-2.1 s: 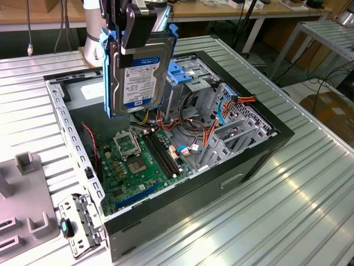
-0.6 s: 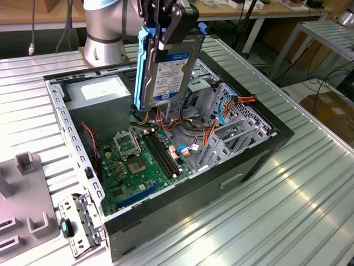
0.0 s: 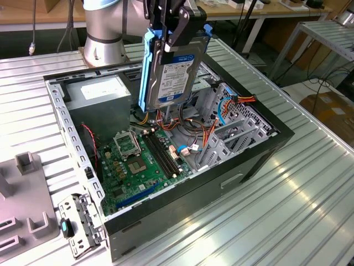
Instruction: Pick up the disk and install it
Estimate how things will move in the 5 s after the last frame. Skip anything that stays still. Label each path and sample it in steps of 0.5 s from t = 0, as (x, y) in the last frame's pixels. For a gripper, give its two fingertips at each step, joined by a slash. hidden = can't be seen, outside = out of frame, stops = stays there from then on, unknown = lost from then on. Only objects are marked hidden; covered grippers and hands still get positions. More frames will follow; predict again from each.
hard disk in blue caddy: (174, 69) (178, 75) (184, 82) (191, 90) (199, 91) (206, 92) (216, 91) (224, 92) (231, 93) (234, 93) (236, 93)
gripper: (160, 54)/(168, 63) (165, 59)/(173, 69) (171, 66)/(179, 76) (178, 73)/(187, 84) (185, 78)/(194, 89) (196, 77)/(206, 88) (206, 75)/(216, 85) (214, 80)/(224, 90) (225, 78)/(235, 89) (230, 77)/(240, 87) (230, 77)/(241, 87)

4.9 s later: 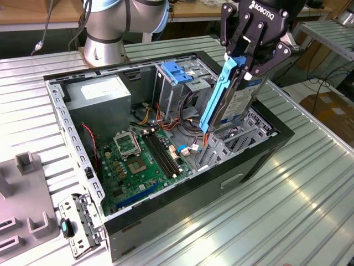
hard disk in blue caddy: (236, 93) (236, 93) (237, 93) (239, 93) (242, 93) (244, 93) (246, 93) (247, 95) (248, 96) stops
gripper: (230, 77)/(241, 87) (231, 77)/(241, 87) (231, 77)/(241, 87) (231, 77)/(242, 87) (235, 77)/(245, 87) (238, 78)/(248, 87) (242, 79)/(252, 88) (244, 81)/(254, 90) (245, 83)/(255, 92) stops

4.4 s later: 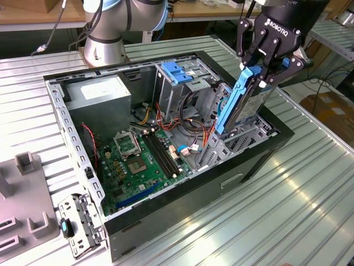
hard disk in blue caddy: (248, 98) (248, 99) (248, 100) (247, 101) (247, 102) (246, 103) (246, 103) (246, 102) (246, 102) (245, 104) (243, 108)
gripper: (245, 83)/(255, 92) (244, 84)/(254, 93) (243, 85)/(253, 94) (243, 86)/(254, 96) (243, 87)/(253, 96) (242, 89)/(252, 98) (242, 88)/(252, 98) (242, 88)/(252, 97) (242, 88)/(252, 97) (241, 89)/(251, 98) (239, 91)/(249, 100)

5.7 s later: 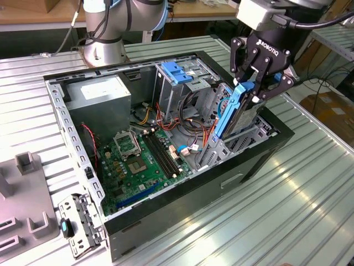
hard disk in blue caddy: (241, 112) (239, 115) (238, 117) (237, 118) (236, 121) (233, 126) (228, 140) (227, 142) stops
gripper: (236, 97)/(245, 106) (234, 101)/(243, 110) (234, 101)/(243, 110) (233, 102)/(243, 111) (232, 105)/(241, 114) (230, 109)/(239, 118) (228, 111)/(238, 121) (227, 110)/(239, 121) (230, 115)/(234, 119) (233, 118)/(233, 118) (237, 119)/(237, 120)

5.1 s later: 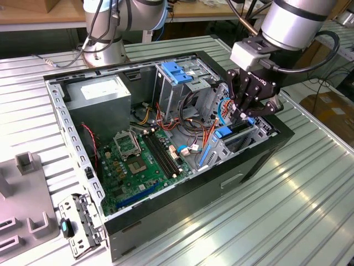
gripper: (237, 120)/(237, 120) (237, 119)/(237, 120) (237, 119)/(237, 120) (238, 119)/(238, 119) (242, 117)/(242, 118) (243, 117)/(244, 117) (244, 116)/(244, 116) (245, 114)/(246, 114) stops

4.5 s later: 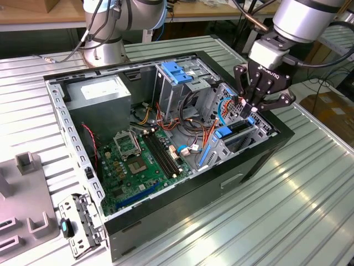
gripper: (246, 114)/(246, 114) (248, 113)/(248, 113) (254, 110)/(254, 110) (256, 107)/(257, 108) (257, 106)/(257, 106) (257, 104)/(258, 104) (258, 104)/(258, 104) (260, 103)/(260, 103) stops

